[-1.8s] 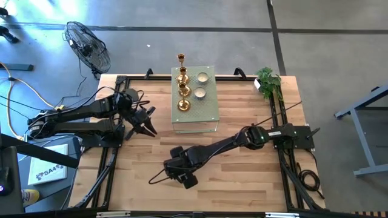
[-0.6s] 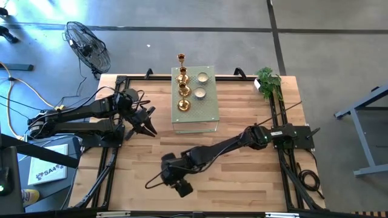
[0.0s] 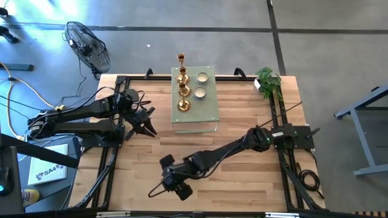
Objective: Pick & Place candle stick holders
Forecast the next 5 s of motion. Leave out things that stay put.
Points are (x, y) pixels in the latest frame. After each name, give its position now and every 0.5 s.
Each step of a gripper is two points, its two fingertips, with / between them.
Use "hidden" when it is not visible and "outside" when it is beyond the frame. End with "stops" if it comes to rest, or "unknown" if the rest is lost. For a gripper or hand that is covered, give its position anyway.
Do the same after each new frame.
robot's right gripper: (169, 189)/(163, 176) (172, 188)/(164, 171) (170, 184)/(163, 168) (175, 178)/(171, 160) (179, 177)/(176, 160) (180, 178)/(179, 161) (180, 177)/(179, 161) (181, 175)/(180, 161) (181, 174)/(180, 163) (184, 174)/(184, 162) (196, 152)/(198, 138)

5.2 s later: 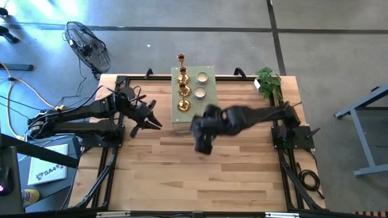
robot's left gripper: (162, 127)/(161, 129) (160, 137)/(158, 139) (156, 150)/(153, 152) (156, 152)/(153, 154) (155, 153)/(153, 155) (155, 153)/(153, 155) (156, 152)/(153, 154) (158, 150)/(155, 153) (166, 140)/(164, 143) (167, 138)/(165, 140) (166, 126)/(166, 126)
robot's right gripper: (197, 139)/(200, 125) (196, 113)/(202, 102) (196, 114)/(201, 103) (201, 115)/(206, 104) (201, 112)/(206, 102) (204, 117)/(208, 107) (204, 117)/(209, 104) (203, 114)/(208, 99) (203, 128)/(207, 114) (205, 146)/(204, 137) (218, 155)/(218, 155)

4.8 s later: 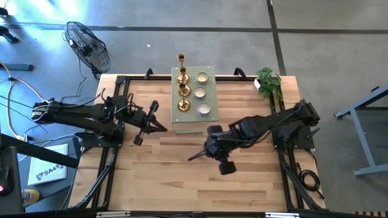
robot's left gripper: (168, 131)/(168, 131) (154, 116)/(154, 116) (132, 112)/(132, 112) (145, 122)/(145, 122) (147, 126)/(147, 126) (146, 130)/(146, 130) (146, 130)/(146, 130) (148, 133)/(148, 133) (150, 138)/(150, 138) (152, 136)/(152, 136) (154, 130)/(154, 130)
robot's right gripper: (210, 156)/(210, 155) (247, 143)/(247, 143) (260, 134)/(260, 134) (258, 144)/(258, 144) (251, 150)/(251, 150) (245, 145)/(244, 145) (250, 141)/(250, 141) stops

